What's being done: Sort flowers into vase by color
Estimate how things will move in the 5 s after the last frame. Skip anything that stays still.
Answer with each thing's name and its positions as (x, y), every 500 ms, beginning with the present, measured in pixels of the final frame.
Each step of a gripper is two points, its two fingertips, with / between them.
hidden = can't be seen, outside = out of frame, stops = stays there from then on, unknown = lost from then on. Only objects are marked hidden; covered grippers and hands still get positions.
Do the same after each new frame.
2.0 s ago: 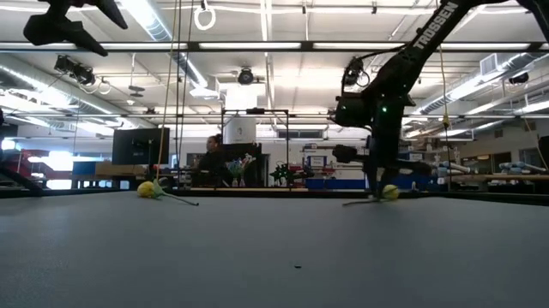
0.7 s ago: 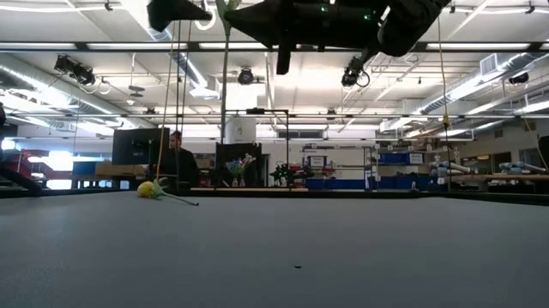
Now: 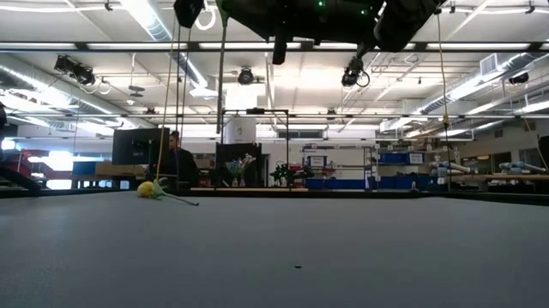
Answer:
robot's right gripper: (224, 6)/(224, 7) (236, 65)/(242, 76) (249, 104)/(257, 115) (251, 100)/(258, 113) (251, 95)/(259, 108) (251, 95)/(258, 108) (241, 85)/(250, 102) (207, 77)/(219, 93) (168, 129)/(183, 140) (167, 179)/(182, 187) (178, 181)/(192, 188)

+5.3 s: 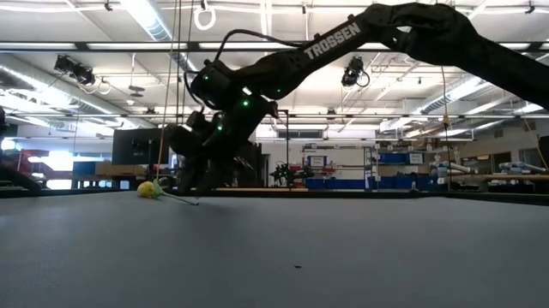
yellow rose with green stem: (159, 192) (159, 192) (156, 169) (163, 77) hidden hidden hidden hidden hidden hidden hidden
robot's left gripper: outside outside (88, 2)/outside (86, 7)/outside outside outside outside outside outside outside outside
robot's right gripper: (179, 189)/(192, 194) (175, 204)/(188, 205) (184, 201)/(185, 201) (189, 81)/(189, 81) outside outside outside (181, 20)/(192, 37) (186, 34)/(199, 49) (196, 49)/(210, 62) (210, 67)/(225, 77)

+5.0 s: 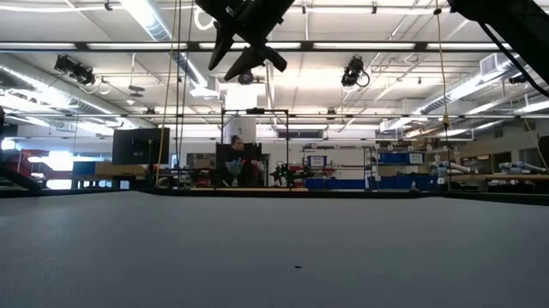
robot's right gripper: (210, 67)/(225, 77) (211, 68)/(225, 79) (209, 67)/(223, 78) (206, 65)/(220, 77) (203, 61)/(217, 74) (197, 54)/(211, 69) (195, 52)/(209, 67) (197, 54)/(211, 69) outside outside outside

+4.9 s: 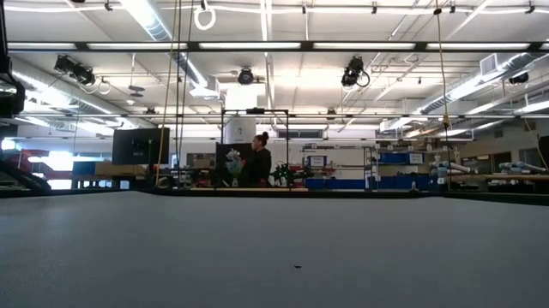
robot's left gripper: outside outside outside (135, 17)/(135, 17) (145, 44)/(145, 43) (137, 42)/(137, 42) (136, 67)/(136, 67) (135, 63)/(135, 63) (135, 71)/(134, 71) stops
robot's right gripper: outside outside outside (382, 7)/(382, 8) (405, 40)/(405, 41) (420, 62)/(420, 63) (421, 79)/(421, 79) (430, 69)/(430, 69) (431, 75)/(428, 78) stops

